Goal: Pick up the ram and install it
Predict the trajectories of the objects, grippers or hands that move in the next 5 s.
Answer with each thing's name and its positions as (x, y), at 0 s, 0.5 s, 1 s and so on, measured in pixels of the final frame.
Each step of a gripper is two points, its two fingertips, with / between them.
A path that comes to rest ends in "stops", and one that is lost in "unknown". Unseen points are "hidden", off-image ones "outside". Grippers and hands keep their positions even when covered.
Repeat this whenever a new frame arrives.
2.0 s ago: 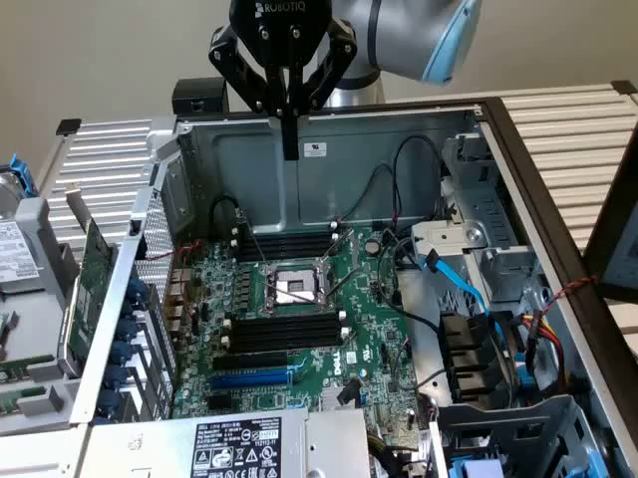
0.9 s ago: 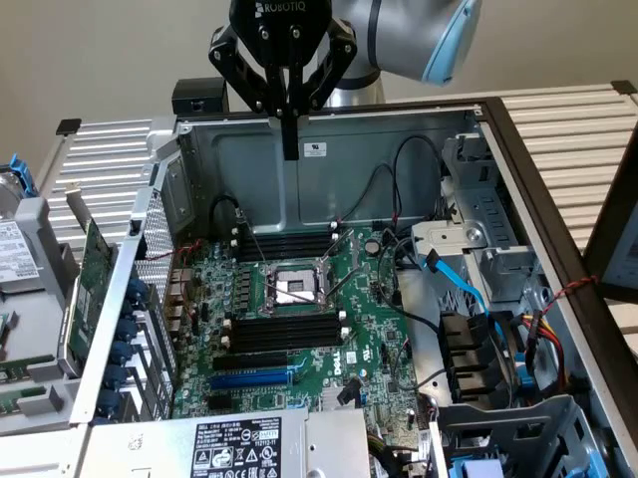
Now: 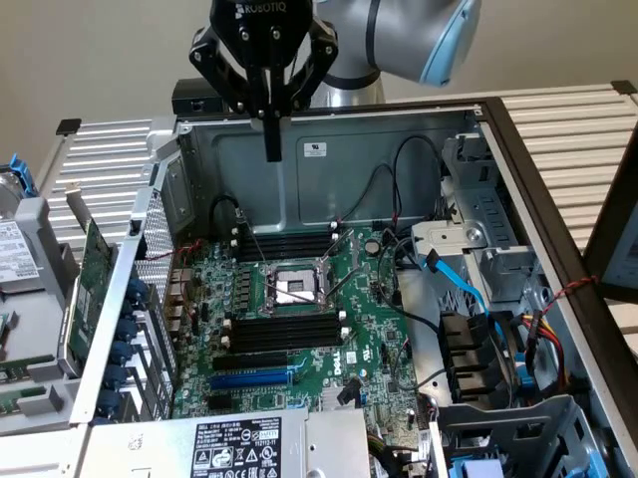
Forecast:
black Robotiq gripper: (270, 160)/(278, 160) (247, 162)/(255, 162) (223, 164)/(231, 164) (198, 166)/(206, 166) (175, 169)/(183, 169) (151, 173)/(159, 172) (126, 176)/(134, 175) (102, 179)/(110, 178) (78, 182)/(86, 181) (55, 185)/(63, 184) (31, 189)/(38, 188)

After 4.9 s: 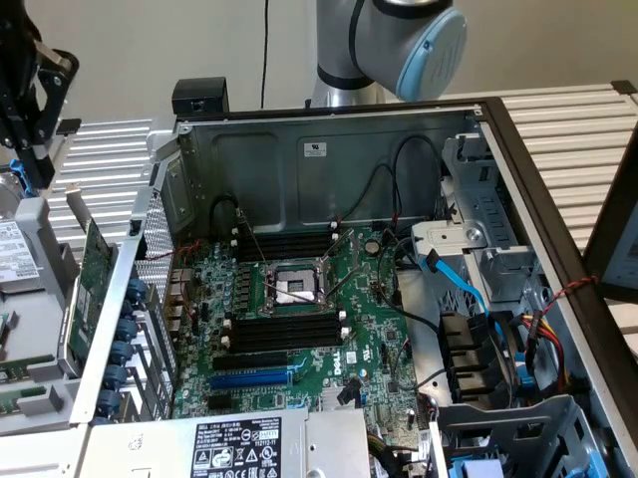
black Robotiq gripper: (35, 188)/(43, 187) (13, 191)/(20, 190) (0, 193)/(6, 192) outside outside outside outside outside outside outside outside

